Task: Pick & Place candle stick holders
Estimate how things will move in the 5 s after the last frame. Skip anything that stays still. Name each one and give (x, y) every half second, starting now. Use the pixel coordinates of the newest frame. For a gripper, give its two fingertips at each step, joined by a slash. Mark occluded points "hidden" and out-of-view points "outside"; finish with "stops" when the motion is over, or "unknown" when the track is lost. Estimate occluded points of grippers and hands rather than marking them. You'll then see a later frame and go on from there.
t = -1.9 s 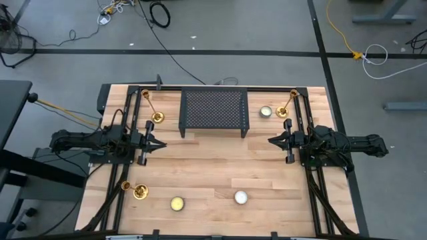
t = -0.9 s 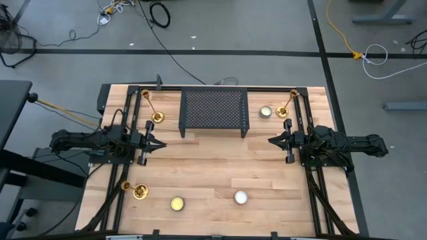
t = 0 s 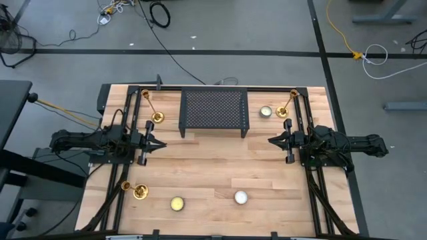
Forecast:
robot's right gripper: (268, 141)/(268, 140) (268, 141)/(268, 140) (268, 141)/(268, 140) (269, 140)/(269, 140) (276, 134)/(276, 133) (290, 127)/(290, 126) (307, 115)/(307, 114) (316, 110)/(316, 109) (322, 100)/(322, 99) (327, 92)/(327, 91) (331, 85)/(330, 84)

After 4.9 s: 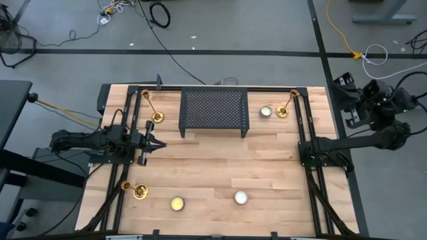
robot's right gripper: (331, 86)/(330, 85) (328, 86)/(327, 85) (321, 89)/(321, 88) (321, 82)/(321, 81) (321, 79)/(320, 78) (298, 87)/(298, 87) (290, 101)/(290, 100) (289, 105)/(289, 104) (289, 109)/(289, 108) stops

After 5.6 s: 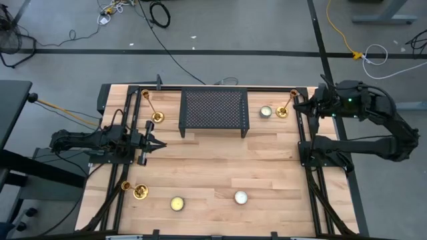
robot's right gripper: (292, 108)/(292, 107) (301, 105)/(301, 104) (310, 108)/(310, 108) (312, 114)/(313, 113) (308, 116)/(309, 116) (308, 118)/(308, 118) (306, 114)/(307, 113) (295, 110)/(301, 106) (291, 108)/(300, 103) (285, 102)/(296, 97) (289, 92)/(301, 89)

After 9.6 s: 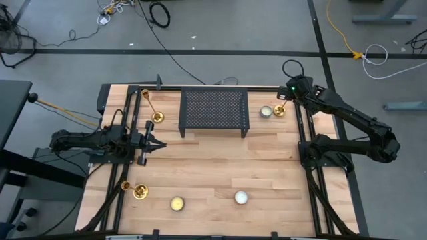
gold candlestick holder: (285, 103) (283, 94) (279, 90) (274, 89) (269, 88) (265, 75) (252, 76) (243, 83) (240, 85) stops
robot's right gripper: (289, 91)/(295, 92) (289, 83)/(296, 84) (287, 76)/(294, 76) (279, 79)/(285, 78) (274, 76)/(279, 74) (269, 63)/(274, 60) (254, 65)/(259, 61) (244, 72)/(248, 68) (241, 75)/(245, 70) stops

